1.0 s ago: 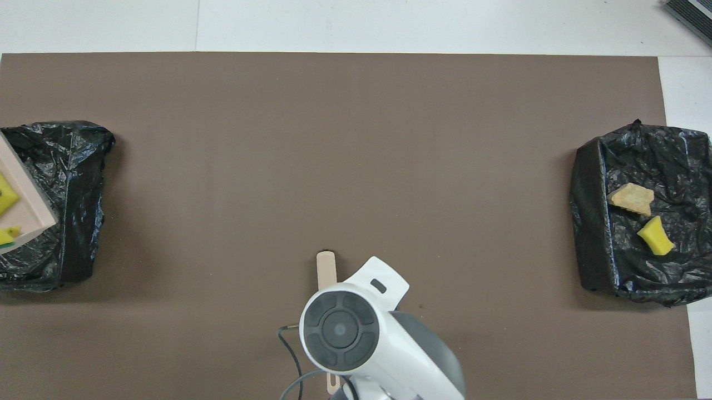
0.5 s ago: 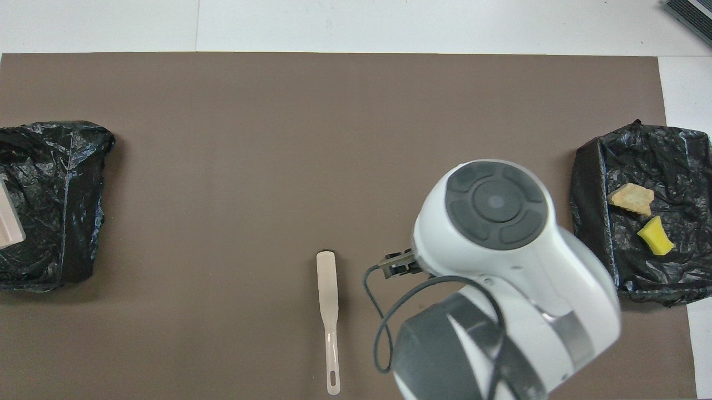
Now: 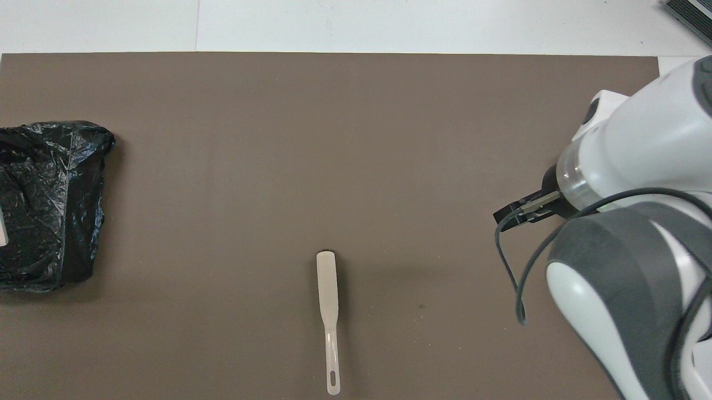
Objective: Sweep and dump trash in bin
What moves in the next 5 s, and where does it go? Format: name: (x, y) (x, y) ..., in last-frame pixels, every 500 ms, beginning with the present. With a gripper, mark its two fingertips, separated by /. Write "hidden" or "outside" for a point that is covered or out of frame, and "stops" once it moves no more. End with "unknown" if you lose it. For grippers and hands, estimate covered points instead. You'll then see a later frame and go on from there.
beige dustpan: (0, 229) hidden hidden hidden (5, 145) (50, 116) (154, 125) (254, 133) (316, 140) (328, 144) (336, 150)
robot's left gripper: outside outside outside outside outside outside (97, 209)/(79, 201) (243, 202)/(227, 200) (317, 198)/(303, 198) (333, 201)/(320, 202) (342, 207)/(328, 207)
robot's right gripper: (564, 199)/(510, 219) (644, 186)/(586, 195) (670, 189)/(609, 191) stops

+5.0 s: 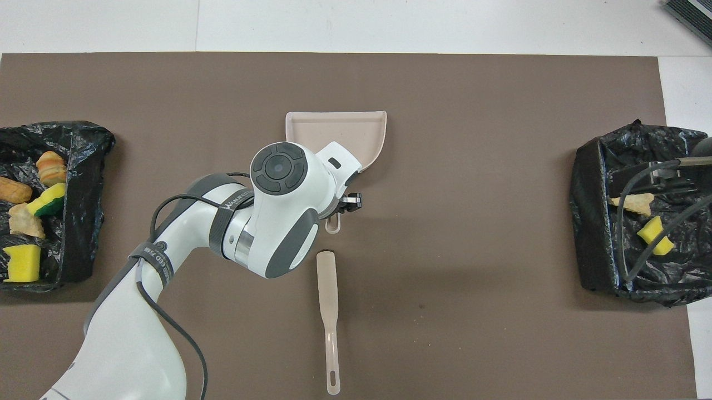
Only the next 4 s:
robot's left gripper: (342, 207)/(328, 207) (350, 194)/(316, 199) (319, 173)/(277, 183) (238, 178)/(191, 186) (158, 182)/(108, 186) (106, 185)/(47, 186) (72, 204)/(5, 200) (59, 200)/outside (57, 196)/outside

